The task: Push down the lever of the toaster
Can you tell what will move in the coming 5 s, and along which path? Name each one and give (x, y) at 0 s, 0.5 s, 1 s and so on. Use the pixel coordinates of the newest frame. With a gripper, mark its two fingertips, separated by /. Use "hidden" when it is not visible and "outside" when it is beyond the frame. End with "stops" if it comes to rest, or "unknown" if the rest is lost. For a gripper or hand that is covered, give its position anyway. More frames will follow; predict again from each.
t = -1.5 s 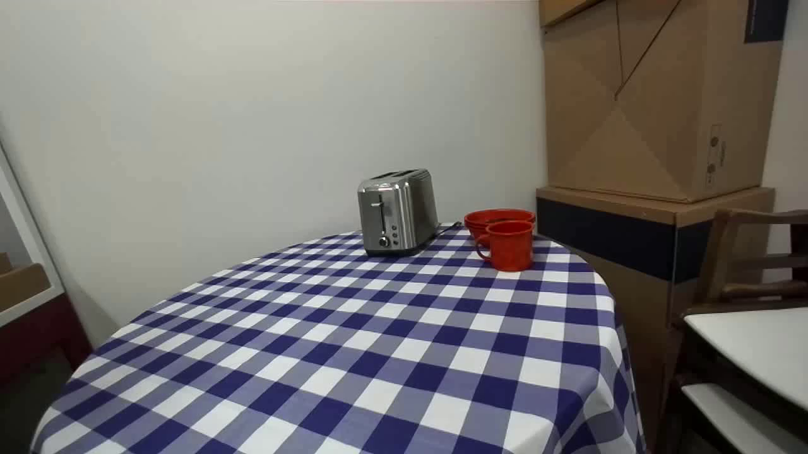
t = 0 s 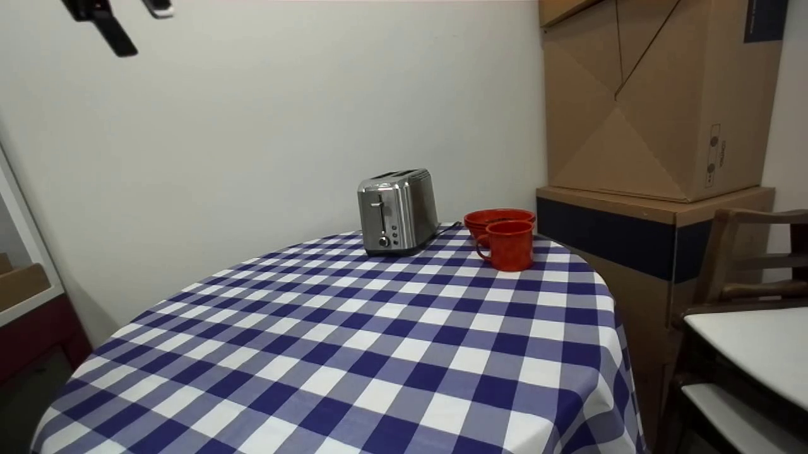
gripper: (171, 18)/(138, 54) (293, 58)/(256, 84) (335, 86)/(301, 107) (357, 99)/(326, 116) (371, 116)/(341, 132) (371, 116)/(341, 132) (364, 125)/(334, 139) (368, 135)/(337, 145) (373, 162)/(361, 165) (377, 173)/(376, 173) (377, 183)/(377, 184)

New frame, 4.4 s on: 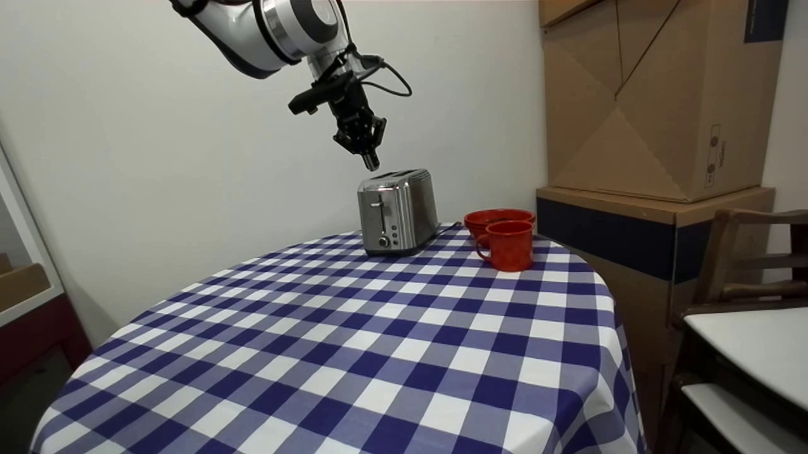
toaster lever: (376, 204) (376, 204) (376, 204) (377, 208) (377, 213) (379, 222) (380, 230) stops
gripper: (376, 170)/(375, 170) (378, 183)/(377, 183) (378, 187)/(378, 188) (379, 200)/(378, 201) (378, 205)/(378, 205) (381, 223)/(381, 223) (382, 227)/(381, 227) (382, 228)/(382, 228) (385, 228)/(377, 231) (393, 203)/(367, 211) (389, 169)/(358, 180)

